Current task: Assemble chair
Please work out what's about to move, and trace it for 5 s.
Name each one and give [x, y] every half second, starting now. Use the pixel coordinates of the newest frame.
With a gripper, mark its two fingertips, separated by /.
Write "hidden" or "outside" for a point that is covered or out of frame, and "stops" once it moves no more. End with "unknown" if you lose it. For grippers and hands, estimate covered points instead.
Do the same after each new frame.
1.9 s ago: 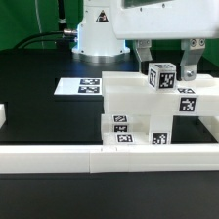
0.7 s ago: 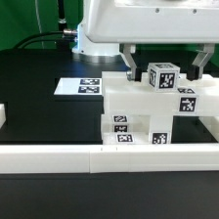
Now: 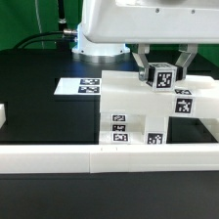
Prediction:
white cube nut with tags: [162, 77] [159, 78] [159, 78] [160, 78] [172, 79] [190, 80] [208, 82] [215, 82] [215, 82] [212, 81] [196, 79]
white chair assembly: [161, 106] [160, 106] [161, 107] [162, 107] [166, 107] [173, 108] [180, 109] [183, 109] [183, 109] [182, 109] [177, 108]
gripper: [152, 80]/[172, 79] [147, 80]/[170, 81] [149, 79]/[170, 81] [150, 79]/[162, 81] [152, 79]/[163, 83] [145, 79]/[178, 84] [129, 78]/[172, 81] [131, 66]/[179, 67] [134, 66]/[183, 67] [122, 66]/[168, 66] [108, 76]/[152, 77]

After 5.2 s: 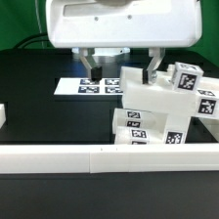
white cube nut with tags: [187, 78] [182, 78] [178, 78] [174, 78] [174, 78] [171, 78] [168, 77] stops
white chair assembly: [175, 107] [174, 107] [173, 107] [172, 106] [172, 106] [171, 106] [169, 106] [169, 106] [167, 106] stops
gripper: [98, 81]/[142, 83] [88, 72]/[133, 72] [133, 45]/[185, 42] [136, 54]/[187, 53] [146, 68]/[196, 70] [152, 77]/[188, 79] [159, 77]/[181, 79] [163, 77]/[178, 81] [162, 77]/[176, 81] [149, 75]/[190, 82] [141, 77]/[191, 78]

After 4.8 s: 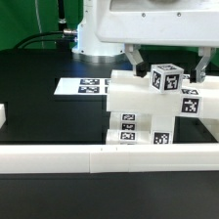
white cube nut with tags: [167, 79] [167, 79] [165, 79] [163, 79] [159, 79] [160, 79] [162, 78] stops
gripper: [143, 76]/[191, 80] [140, 76]/[188, 74] [150, 75]/[178, 74] [150, 75]/[172, 75] [152, 74]/[173, 77] [158, 74]/[174, 77] [165, 74]/[170, 77] [159, 72]/[183, 78] [146, 73]/[190, 77] [141, 74]/[192, 75] [145, 75]/[183, 74]

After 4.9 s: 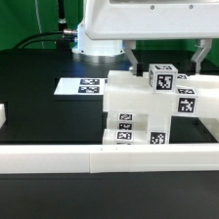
white cube nut with tags: [163, 78] [163, 78] [157, 78] stops
gripper: [140, 75]/[188, 74] [153, 75]/[175, 75] [146, 75]/[168, 76] [141, 72]/[177, 73] [138, 60]/[189, 59] [157, 60]/[204, 58] [156, 63]/[200, 61] [172, 72]/[211, 70] [173, 87]/[208, 86] [172, 91]/[207, 90] [169, 89]/[202, 88]

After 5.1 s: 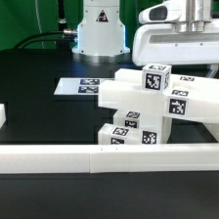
white cube nut with tags: hidden hidden hidden hidden hidden hidden [173, 61] [174, 49] [172, 50] [167, 53] [167, 56]
gripper: [169, 89]/[202, 88] [161, 88]/[193, 84] [156, 90]/[186, 87] [147, 95]/[176, 93] [156, 95]/[169, 94] [159, 74]/[173, 72] [163, 63]/[177, 62] [166, 51]/[182, 49] [156, 51]/[172, 49] [155, 57]/[170, 54] [155, 59]/[171, 57]

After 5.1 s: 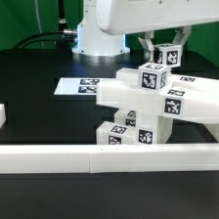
white cube nut with tags: [153, 77] [151, 77] [150, 77] [149, 78] [149, 78] [146, 77] [141, 76] stops
white chair assembly: [158, 106] [156, 105] [155, 106] [155, 106] [154, 106] [152, 106] [150, 105] stops
white cube nut with tags: [167, 56] [166, 61] [165, 61] [163, 61] [162, 62] stops
gripper: [155, 60]/[170, 57] [154, 64]/[169, 61] [152, 64]/[168, 62] [152, 64]/[169, 62] [151, 63]/[170, 63] [155, 63]/[171, 64] [158, 62]/[172, 65] [148, 62]/[184, 66] [142, 62]/[186, 62] [140, 64]/[180, 60] [150, 63]/[170, 62]

